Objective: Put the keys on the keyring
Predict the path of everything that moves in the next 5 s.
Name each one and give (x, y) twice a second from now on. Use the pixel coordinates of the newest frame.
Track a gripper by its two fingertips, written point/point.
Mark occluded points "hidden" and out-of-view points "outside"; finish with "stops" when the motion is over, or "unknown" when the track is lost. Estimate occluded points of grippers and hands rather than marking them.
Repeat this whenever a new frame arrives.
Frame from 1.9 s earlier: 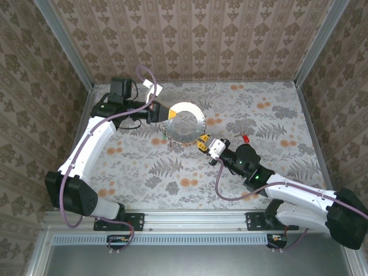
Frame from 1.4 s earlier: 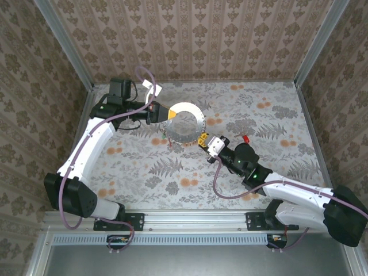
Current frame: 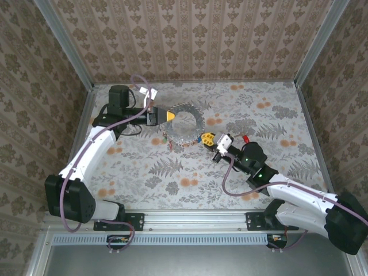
metal keyring disc with tags: (183, 124) (188, 133) (192, 141) (196, 149) (198, 153) (195, 156) (197, 159) (194, 155) (193, 155) (193, 161) (192, 161)
key with blue tag: (200, 139) (202, 141) (205, 143) (205, 145) (201, 148) (199, 150) (199, 152) (199, 154) hidden hidden hidden
robot's left gripper: (172, 116)/(172, 116) (173, 120)/(175, 120) (177, 132)/(180, 131) (177, 143)/(182, 141) (183, 139)/(186, 144) (186, 144)/(188, 149) (190, 145)/(191, 150) (188, 141)/(190, 147) (185, 141)/(187, 147) (188, 147)/(189, 154) (190, 146)/(191, 152)
robot's right gripper: (202, 136)/(203, 135) (204, 132)/(204, 132) (206, 133)/(206, 133) (205, 138)/(205, 138) (202, 144)/(202, 144) (198, 145)/(198, 145) (197, 148)/(197, 147) (196, 140)/(196, 140) (196, 151)/(196, 150) stops

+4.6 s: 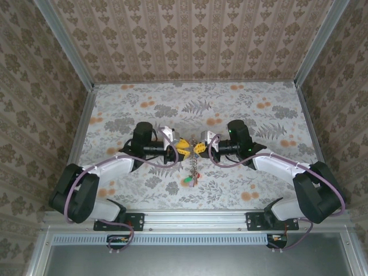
robot's left gripper: (189, 146)/(189, 153) (190, 147)/(191, 152) (191, 149)/(191, 153) (192, 152)/(192, 152) (192, 153)/(192, 153) (192, 153)/(192, 153) (192, 153)/(192, 153) (193, 150)/(193, 153) stops
robot's right gripper: (194, 150)/(194, 150) (194, 151)/(194, 151) (193, 151)/(193, 151) (193, 152)/(193, 151) (198, 154)/(198, 150) (195, 154)/(196, 149) (195, 152)/(195, 152) (195, 152)/(195, 152) (195, 152)/(195, 151) (195, 152)/(195, 150) (210, 138)/(215, 132)

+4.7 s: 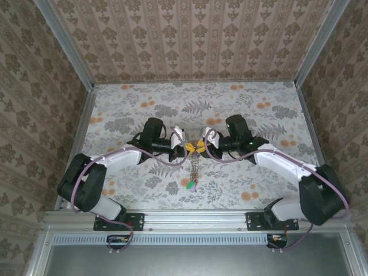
key with red tag: hidden hidden (244, 138) (244, 138) (244, 138) (243, 137) (239, 138) (229, 148) (225, 153) stops
robot's right gripper: (197, 151)/(198, 145) (229, 128)/(236, 126) (244, 131)/(249, 132) (243, 132)/(249, 133) (244, 132)/(248, 133) (245, 133)/(248, 133) (244, 137)/(245, 137) (232, 151)/(237, 151) (229, 152)/(236, 153) (229, 153)/(234, 153) (230, 153)/(233, 153)

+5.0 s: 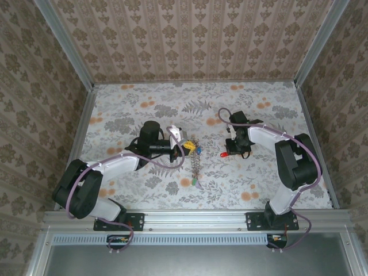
robot's right gripper: (230, 153)/(233, 153) (230, 153)/(232, 153) (229, 152)/(231, 152) (229, 153)/(231, 152) (229, 152)/(231, 152) (229, 152)/(231, 152) (229, 151)/(231, 151) (229, 151)/(231, 151) (229, 151)/(230, 151) (229, 150)/(230, 150) (223, 143)/(224, 143)

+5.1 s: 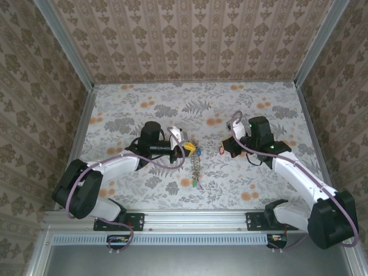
key with red tag: (222, 149) (215, 151) (220, 163) (219, 163) (218, 159) (218, 159) (218, 159) (218, 159) (218, 159) (218, 159) (217, 152)
robot's right gripper: (221, 142)/(222, 142) (214, 144)/(215, 144) (221, 160)/(221, 160) (217, 155)/(217, 155) (217, 152)/(218, 151) (216, 152)/(218, 152) (217, 153)/(219, 153) (217, 153)/(219, 153) (218, 154)/(220, 154) (218, 154)/(218, 154) (217, 149)/(217, 149)

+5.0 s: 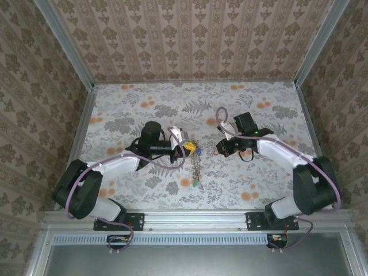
key with red tag: (217, 152) (209, 155) (203, 151) (200, 149) stops
robot's right gripper: (217, 149)/(217, 149) (209, 150)/(209, 149) (202, 147)/(202, 147) (198, 144)/(198, 143) (201, 146)/(201, 146) (198, 146)/(198, 146) (196, 145)/(196, 145) (197, 146)/(197, 146) (197, 146)/(197, 146) (198, 144)/(198, 144) (198, 143)/(199, 143)

